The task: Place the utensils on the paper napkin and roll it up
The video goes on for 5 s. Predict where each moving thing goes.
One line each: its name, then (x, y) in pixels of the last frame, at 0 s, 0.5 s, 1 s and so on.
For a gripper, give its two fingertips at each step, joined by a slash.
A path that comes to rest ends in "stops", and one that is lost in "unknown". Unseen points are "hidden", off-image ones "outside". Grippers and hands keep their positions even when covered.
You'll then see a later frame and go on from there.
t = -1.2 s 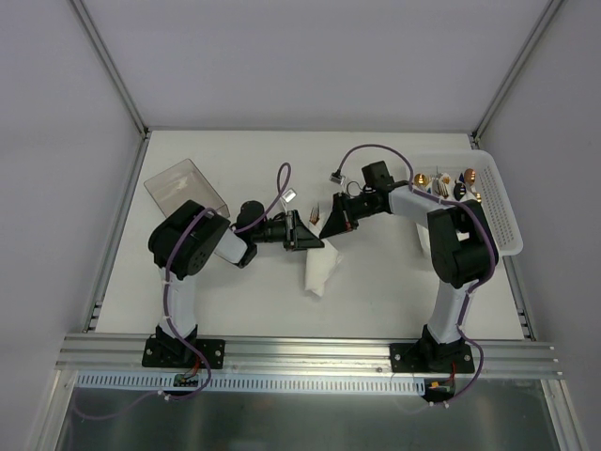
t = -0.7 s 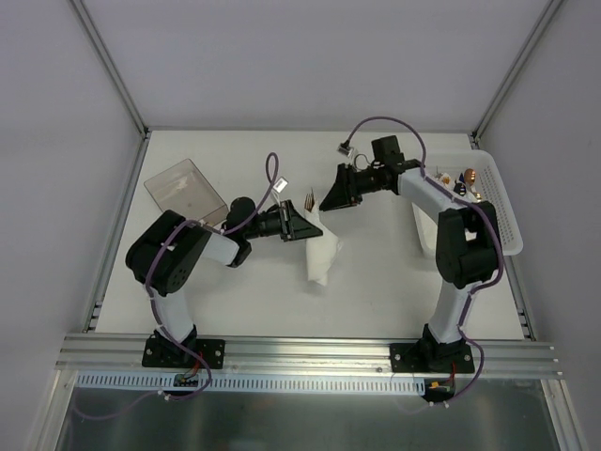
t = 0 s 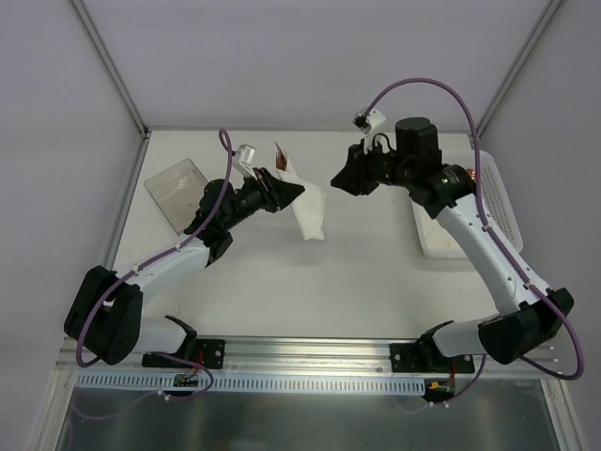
white napkin roll with utensils: (303, 196) (305, 197) (306, 196) (309, 196) (313, 196) (315, 197) (348, 191) (412, 184) (472, 182) (462, 186) (462, 192)
robot's left gripper: (300, 186)/(303, 187) (302, 189)/(306, 189) (305, 188)/(308, 188) (308, 187)/(310, 187) (313, 186)/(315, 187) (314, 186)/(316, 186) (297, 185)/(314, 189) (294, 197)/(316, 202) (296, 204)/(317, 209) stops
robot's right gripper: (333, 181)/(336, 179) (310, 205)/(319, 199) (304, 211)/(317, 202) (305, 210)/(318, 201) (307, 206)/(310, 203) (307, 206)/(308, 205) (334, 192)/(335, 192) (412, 188)/(413, 188) (473, 184)/(476, 184) (454, 198)/(456, 198) (455, 200)/(457, 201)

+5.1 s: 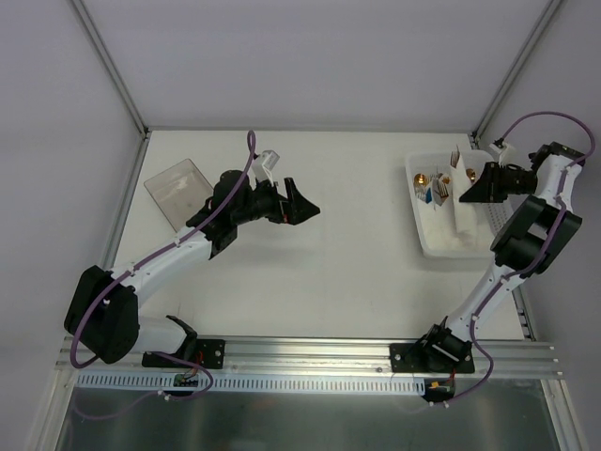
white napkin roll with utensils: (462, 194) (442, 204) (434, 211) (431, 215) (431, 217) (431, 219) stops
robot's left gripper: (298, 205)/(319, 209) (298, 208)/(318, 211) (297, 209)/(318, 213) (297, 209)/(318, 212) (297, 209)/(317, 213) (295, 213)/(316, 216) (293, 213)/(315, 216) (293, 213)/(315, 216) (293, 213)/(315, 216) (288, 212)/(312, 214) (251, 198)/(277, 196)
robot's right gripper: (461, 200)/(462, 200) (437, 206)/(438, 207) (433, 213)/(434, 214) (429, 221)/(430, 222) (429, 227)/(431, 228) (429, 228)/(432, 231) (437, 220)/(444, 224) (438, 209)/(442, 209) (431, 229)/(434, 231) (434, 213)/(439, 215) (391, 196)/(408, 188)

